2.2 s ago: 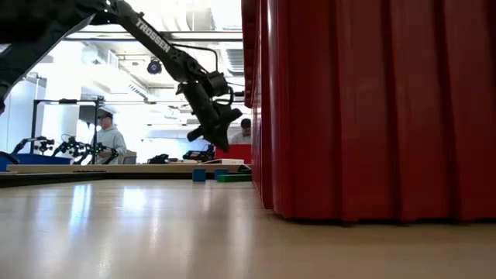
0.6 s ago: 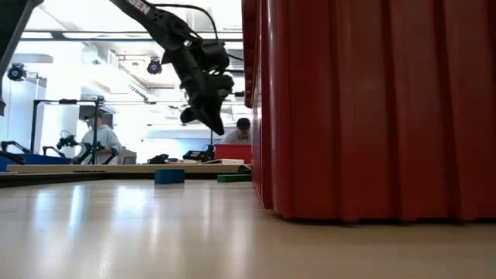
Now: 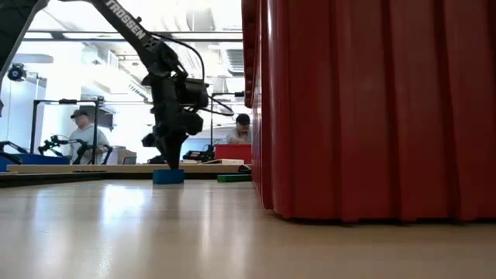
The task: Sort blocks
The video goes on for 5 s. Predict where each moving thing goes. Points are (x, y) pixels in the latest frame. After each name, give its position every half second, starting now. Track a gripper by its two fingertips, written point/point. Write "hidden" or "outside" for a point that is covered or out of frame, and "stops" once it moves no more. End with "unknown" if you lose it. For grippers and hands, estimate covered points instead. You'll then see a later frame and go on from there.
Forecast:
blue block: (167, 177) (133, 178) (92, 181) (87, 181) (86, 181) (74, 182) (74, 182) (74, 182) (74, 182) (61, 182) (59, 182)
blue block: (175, 176) (139, 177) (133, 177) (133, 178) (136, 179) (137, 179) (137, 179) (137, 179) (119, 180) (122, 179) (130, 180)
left gripper: (174, 170)/(177, 170) (138, 168)/(141, 168) (136, 147)/(139, 146) (129, 160)/(132, 160) (115, 176)/(118, 176) (113, 171)/(116, 171) (126, 169)/(130, 168) (139, 168)/(142, 167) (122, 170)/(126, 170) (150, 152)/(153, 152) (207, 155)/(210, 154)

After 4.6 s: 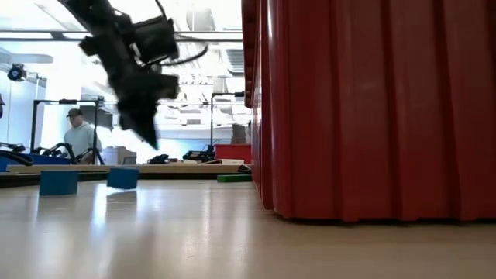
blue block: (122, 178) (131, 180) (131, 180) (131, 180) (131, 180) (131, 180) (131, 180) (123, 180) (100, 182) (88, 182) (88, 182)
flat green block: (235, 178) (235, 178) (235, 178) (235, 178) (232, 178) (221, 179) (209, 179) (174, 182) (153, 184) stops
left gripper: (155, 150)/(157, 149) (215, 156)/(218, 154) (237, 158)/(239, 157) (236, 171)/(239, 170) (238, 166)/(241, 165) (227, 168)/(230, 167) (212, 173)/(215, 172) (154, 173)/(158, 173) (128, 140)/(132, 140) (193, 73)/(196, 71) (246, 63)/(248, 60)

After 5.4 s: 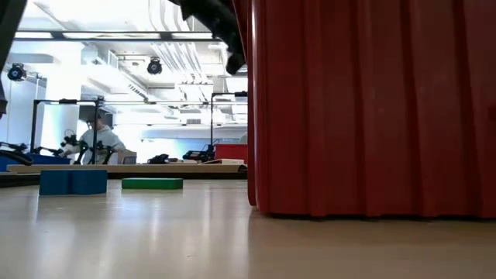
red plastic bin: (370, 107) (371, 108) (372, 109) (367, 122) (339, 136) (248, 139) stops
left gripper: (277, 68)/(280, 66) (280, 73)/(283, 71) (283, 78)/(286, 76) (276, 67)/(279, 64) (267, 54)/(270, 52) outside outside outside outside outside outside

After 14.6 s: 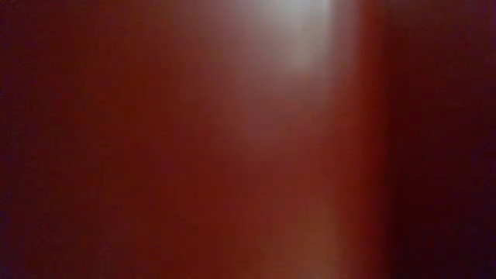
red plastic bin: (248, 139) (248, 139) (248, 139) (248, 139) (243, 139) (235, 139) (228, 139) (223, 132) (244, 122) (253, 118) (254, 118)
right gripper: outside outside outside outside outside (456, 40)/(454, 35) (444, 45)/(442, 41) (425, 73)/(421, 68) outside outside outside

